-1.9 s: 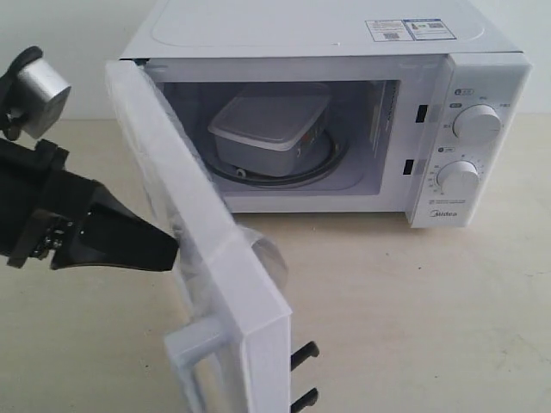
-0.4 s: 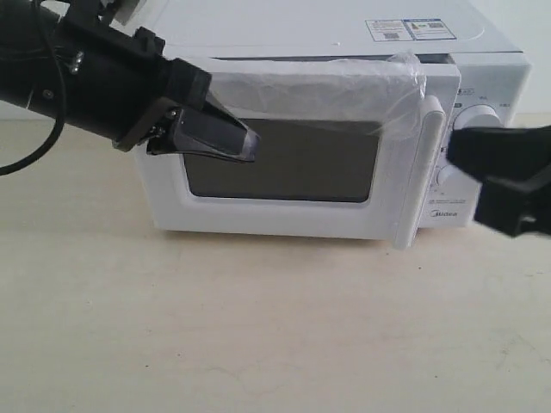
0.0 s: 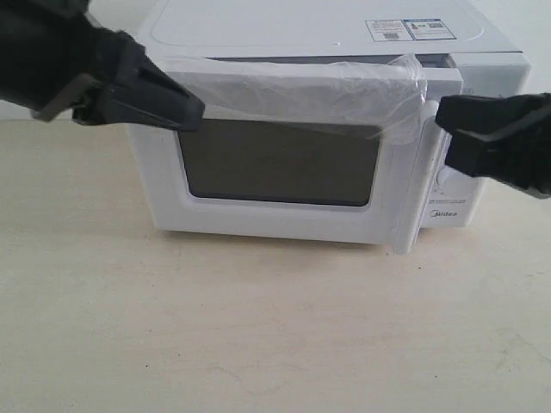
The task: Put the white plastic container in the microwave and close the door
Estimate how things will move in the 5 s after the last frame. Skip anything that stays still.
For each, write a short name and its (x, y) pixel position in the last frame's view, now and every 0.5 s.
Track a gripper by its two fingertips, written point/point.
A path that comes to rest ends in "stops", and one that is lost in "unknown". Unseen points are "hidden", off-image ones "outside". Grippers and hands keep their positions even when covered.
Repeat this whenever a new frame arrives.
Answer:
robot's left gripper: (205, 115)/(208, 115) (132, 45)/(135, 44) outside outside outside outside outside outside outside outside outside
robot's right gripper: (444, 105)/(444, 105) (427, 88)/(427, 88) (401, 101)/(401, 101) (397, 96)/(397, 96) (395, 92)/(395, 92) (392, 84)/(393, 84) (465, 70)/(466, 70) (528, 109)/(528, 109) (474, 277)/(474, 277) (473, 284)/(473, 284) (473, 284)/(473, 284)

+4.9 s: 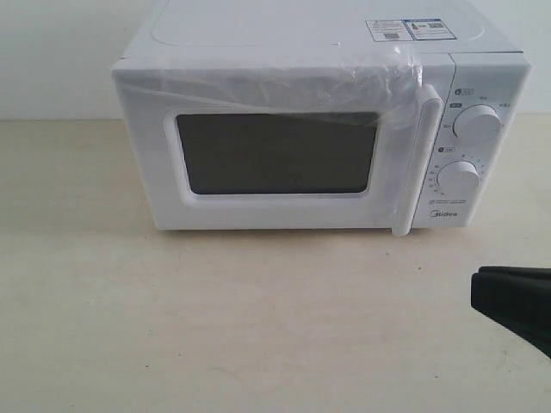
robot's right gripper: (473, 284)/(473, 284) (473, 284)/(473, 284) (473, 283)/(473, 283) (473, 283)/(473, 283) (473, 284)/(473, 284) (473, 284)/(473, 284) (473, 285)/(473, 285) (473, 285)/(473, 285) (475, 282)/(475, 281) outside outside

